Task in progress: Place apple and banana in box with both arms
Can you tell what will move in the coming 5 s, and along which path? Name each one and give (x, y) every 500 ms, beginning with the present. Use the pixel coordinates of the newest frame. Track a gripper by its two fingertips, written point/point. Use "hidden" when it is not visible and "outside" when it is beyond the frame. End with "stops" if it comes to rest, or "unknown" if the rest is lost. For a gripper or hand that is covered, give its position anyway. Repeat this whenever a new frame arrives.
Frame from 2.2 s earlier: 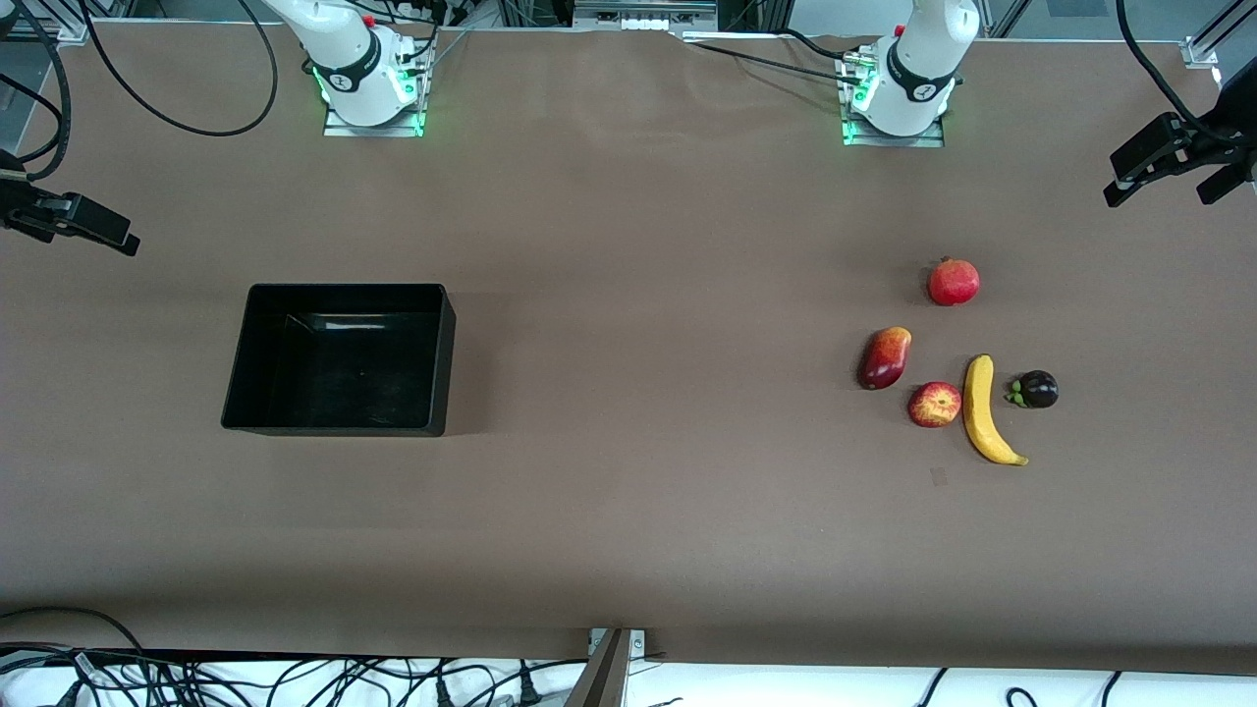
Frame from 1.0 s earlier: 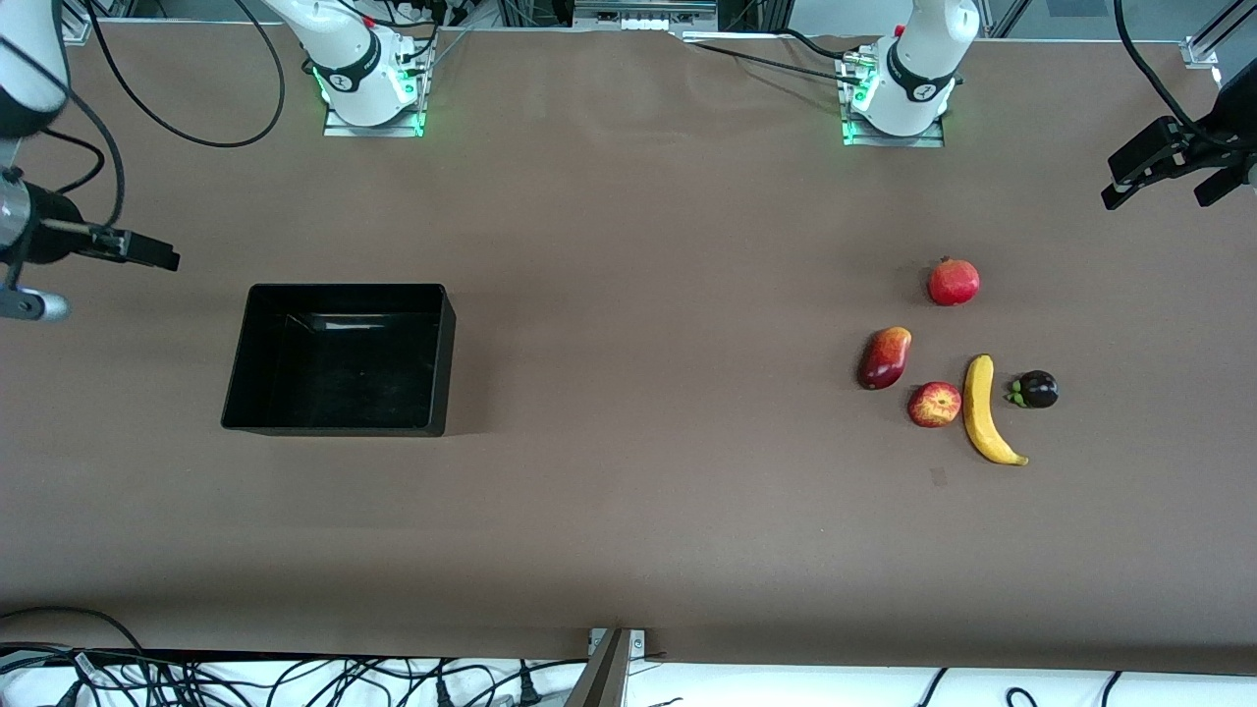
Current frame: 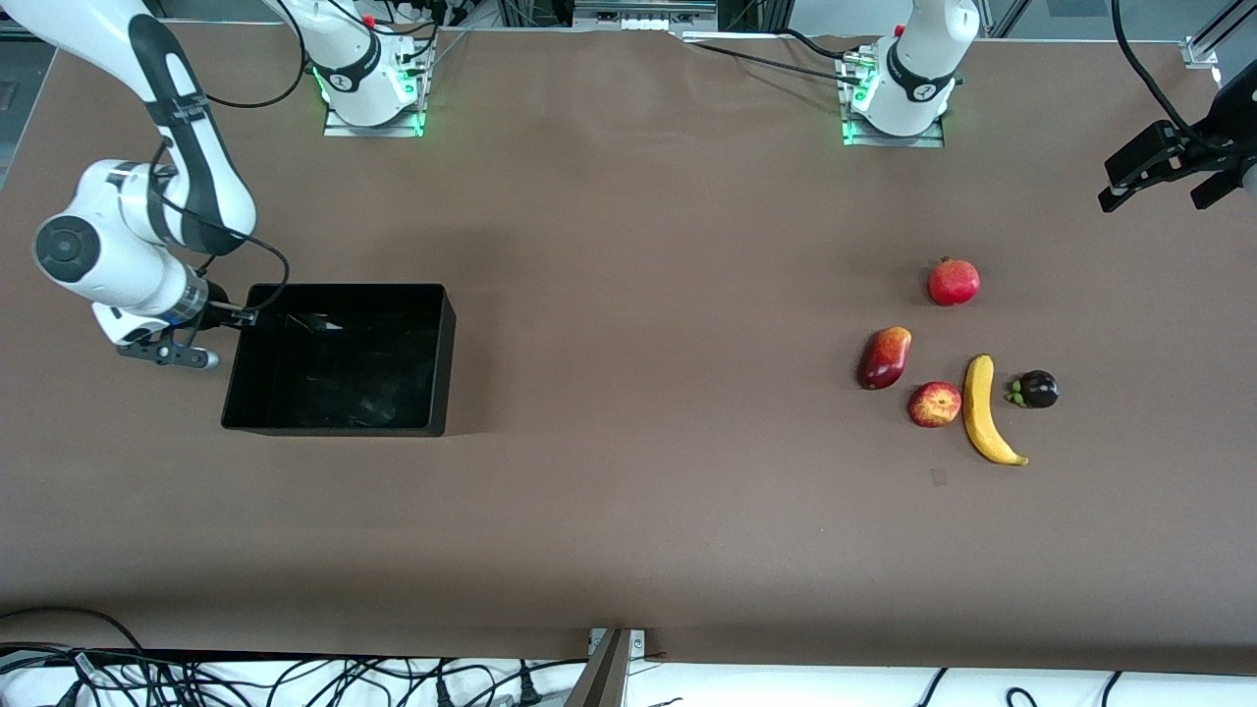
black box: (340, 359) (340, 359) (327, 374) (455, 367) (625, 352) (699, 353) (750, 357) stops
robot's left gripper: (1104, 206)/(1189, 203) (1104, 206)/(1189, 203) (1104, 206)/(1189, 203) (1104, 206)/(1189, 203) (1103, 206)/(1188, 203) (1103, 207)/(1188, 204) (1099, 211)/(1183, 208) (1097, 214)/(1181, 211) (1062, 303)/(1139, 301) (1016, 381)/(1083, 378) (988, 408)/(1051, 404)
robot's right gripper: (219, 321)/(270, 330) (246, 326)/(266, 329) (247, 329)/(250, 330) (300, 324)/(304, 324) (511, 309)/(515, 310) (644, 314)/(647, 314) (646, 332)/(649, 331) (622, 340)/(659, 338) (468, 338)/(535, 345) (267, 296)/(343, 310) (121, 261)/(198, 264)

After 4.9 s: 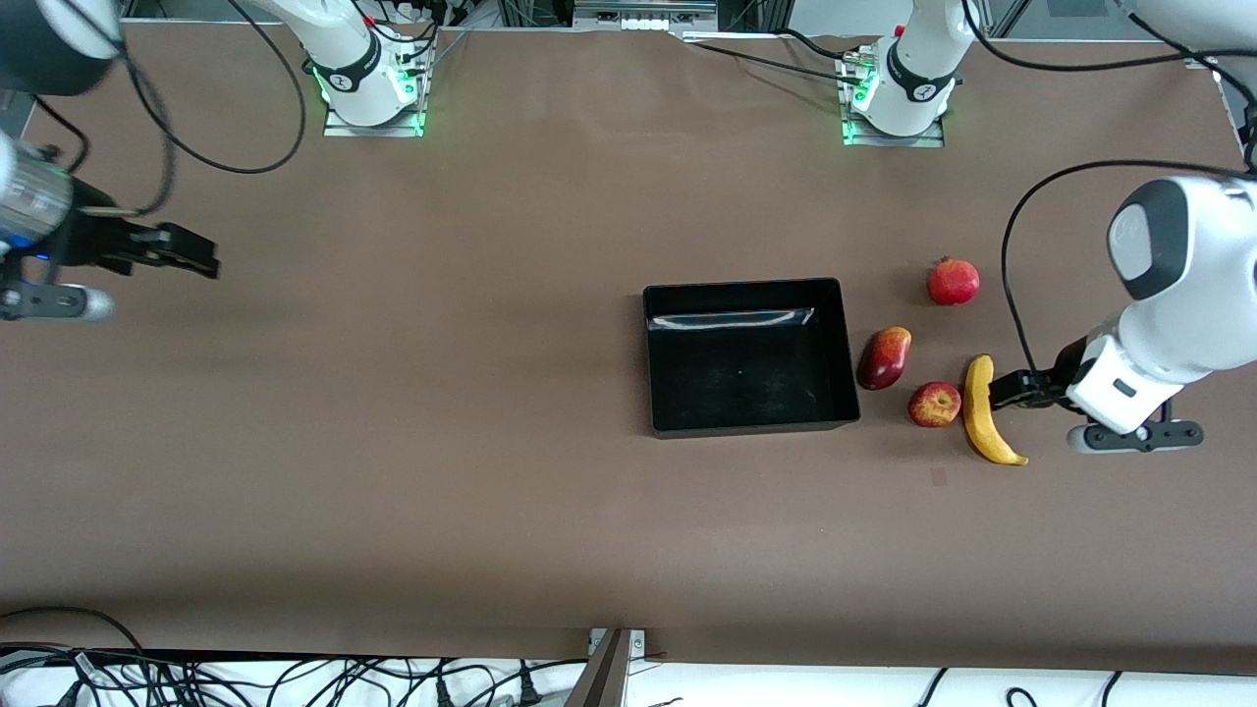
red-yellow apple: (935, 405) (935, 405) (935, 405) (935, 405) (935, 405) (937, 405) (936, 405) (935, 405) (932, 401) (900, 376) (815, 344)
robot's left gripper: (993, 404)/(1056, 401) (966, 426)/(1024, 422) (943, 438)/(998, 432) (913, 437)/(964, 430) (906, 427)/(955, 420) (907, 422)/(956, 415) (914, 424)/(947, 418) (914, 424)/(947, 418) (919, 427)/(952, 419) (881, 402)/(917, 390) (797, 371)/(830, 355)
robot's right gripper: (131, 265)/(209, 269) (121, 260)/(196, 262) (78, 216)/(156, 222) (79, 215)/(156, 221) (79, 215)/(157, 221) (83, 215)/(161, 220) (101, 212)/(179, 215) (114, 212)/(193, 213) stops

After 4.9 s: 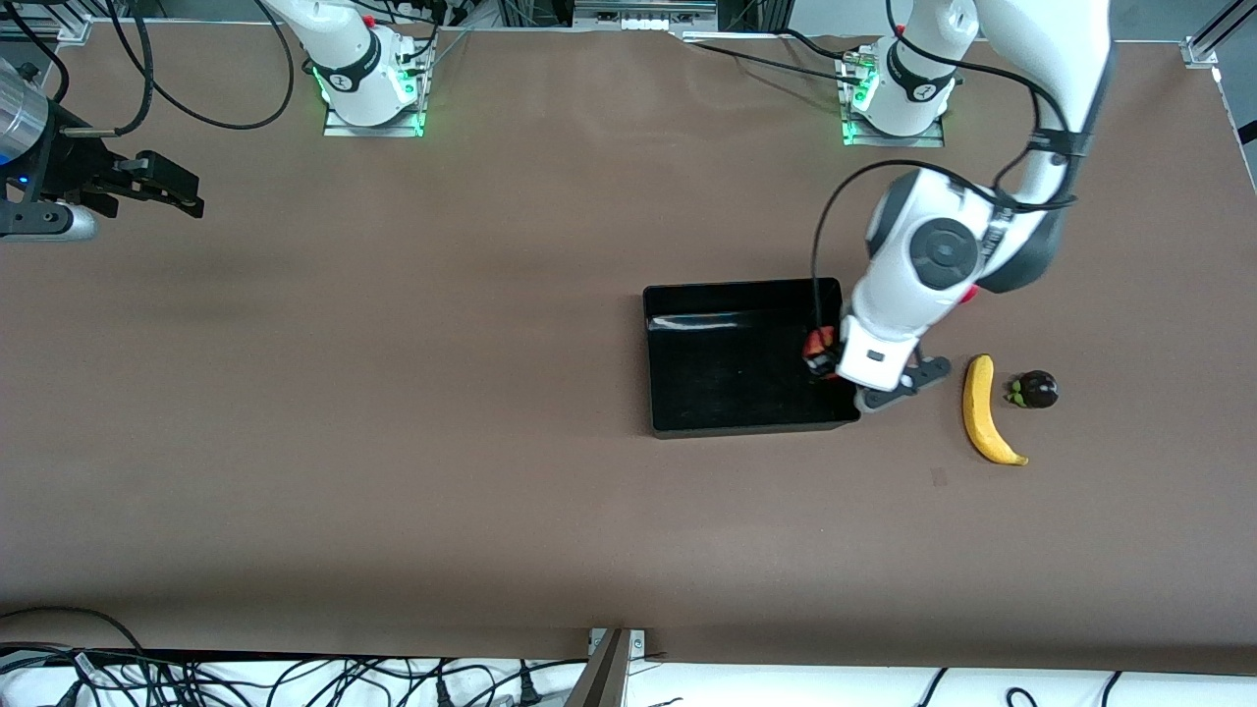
red-yellow apple: (827, 350) (759, 318) hidden hidden hidden hidden (711, 308) stops
robot's left gripper: (808, 376)/(842, 360) (746, 346)/(777, 327) (709, 335)/(738, 317) (698, 330)/(727, 313) (698, 332)/(728, 316) (695, 341)/(739, 316) (769, 347)/(821, 318) (907, 357)/(968, 345) (962, 389)/(1023, 383) (975, 422)/(1032, 417) (966, 439)/(1019, 434)
robot's right gripper: (118, 210)/(197, 210) (119, 210)/(197, 210) (119, 209)/(197, 210) (120, 209)/(199, 209) (121, 229)/(199, 229) (127, 265)/(203, 266) (100, 256)/(176, 259) (103, 248)/(179, 251) (98, 239)/(174, 242) (79, 229)/(157, 234) (80, 225)/(159, 229)

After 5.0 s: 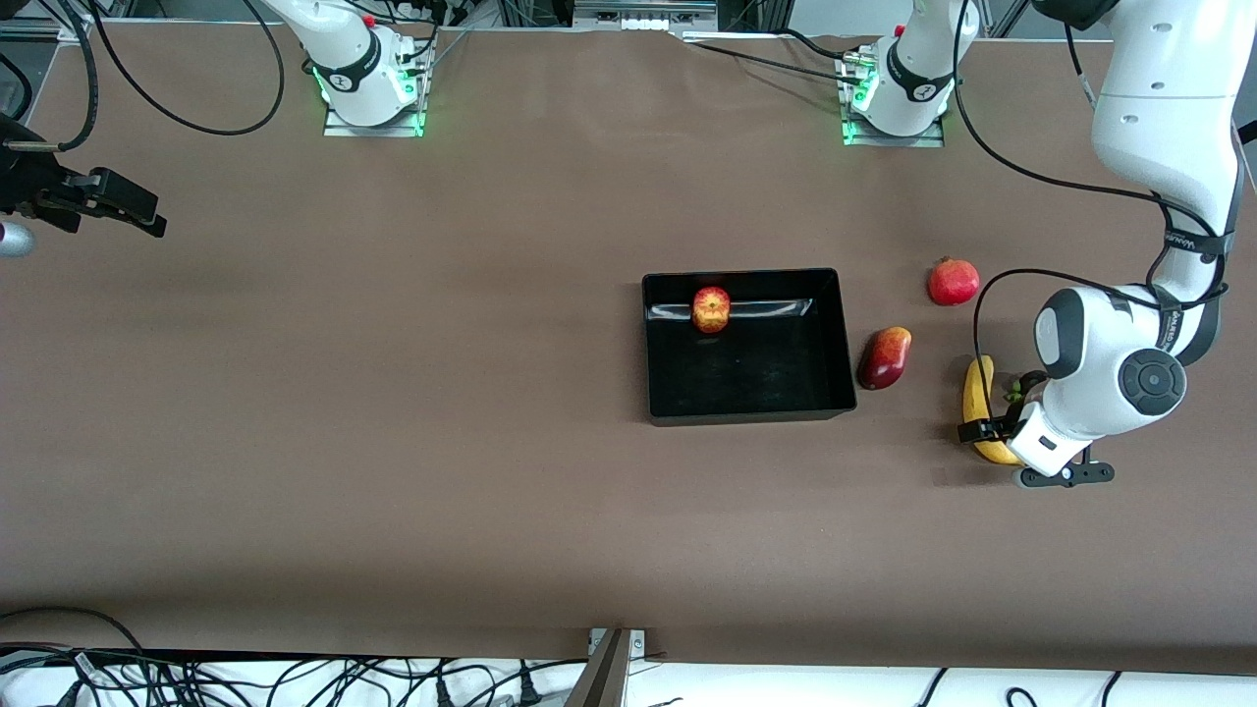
yellow banana: (988, 414) (986, 414) (986, 414) (988, 416) (982, 399) (916, 336) (853, 320) (809, 315) (795, 321) (784, 329) (779, 335)
robot's left gripper: (966, 439)/(1018, 434) (964, 437)/(1015, 432) (964, 432)/(1007, 427) (966, 432)/(985, 429) (955, 416)/(975, 413) (899, 359)/(921, 351) (836, 346)/(856, 337) (791, 341)/(809, 332) (772, 351)/(789, 341) (766, 357)/(782, 348) (757, 363)/(773, 354)

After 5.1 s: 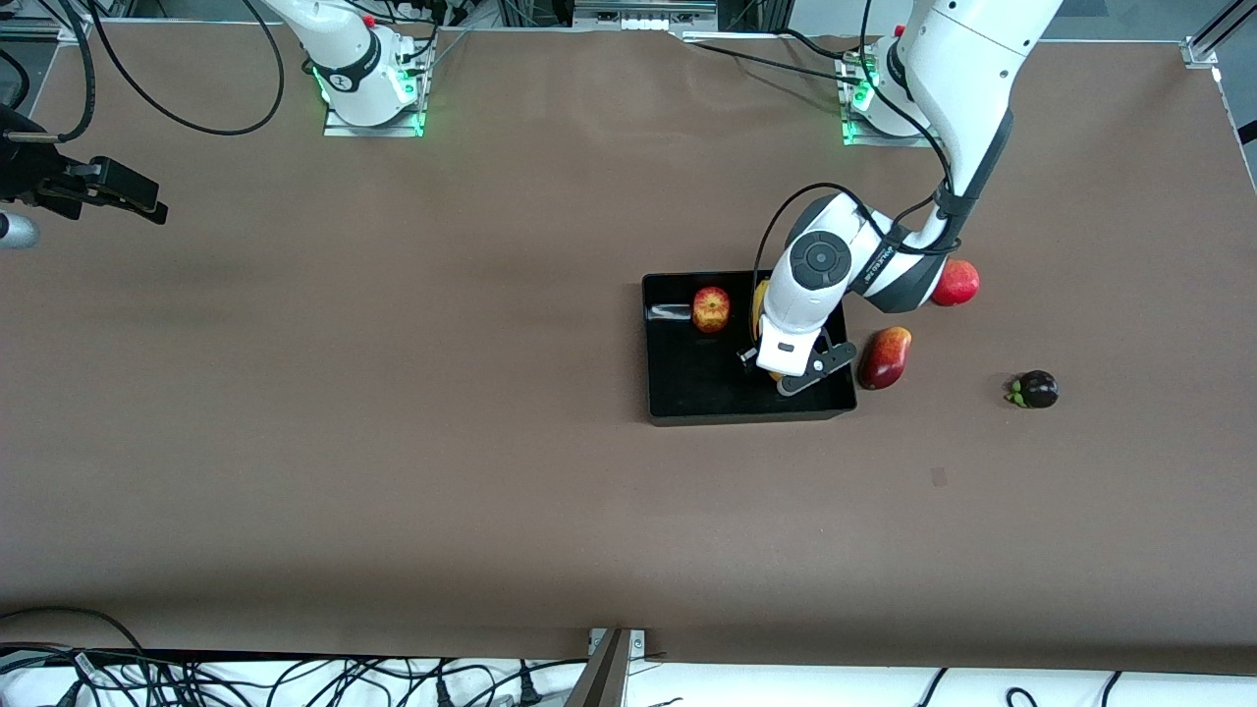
yellow banana: (778, 336) (775, 341) (772, 350) (772, 351) (769, 360) stops
robot's left gripper: (757, 364)/(772, 355) (754, 369)/(770, 360) (752, 379)/(767, 370) (754, 380)/(769, 371) (749, 385)/(777, 369) (743, 388)/(785, 364) (754, 382)/(797, 357) (766, 359)/(812, 332) (795, 336)/(847, 309) (876, 310)/(939, 286) (986, 283)/(1056, 262)

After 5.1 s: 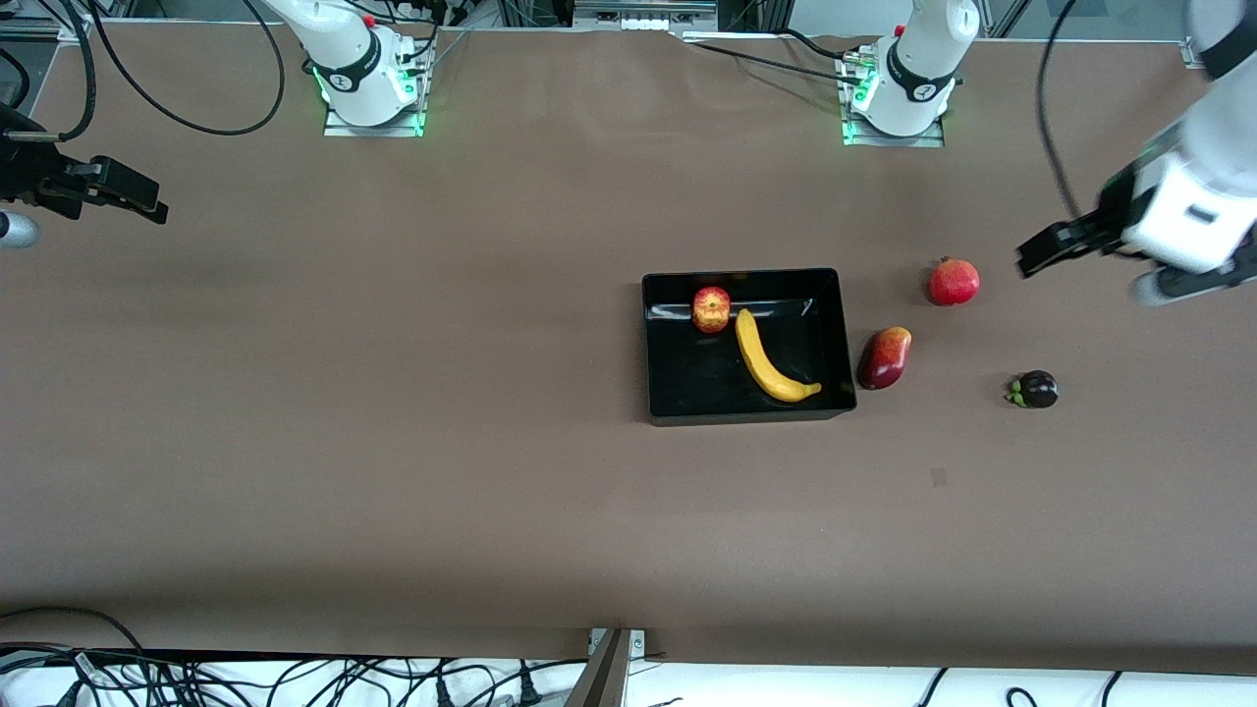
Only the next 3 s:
robot's left gripper: (1024, 270)/(1095, 250) (1091, 231)/(1170, 214) (1104, 223)/(1186, 208) (1101, 214)/(1183, 206) (1117, 204)/(1201, 196) stops

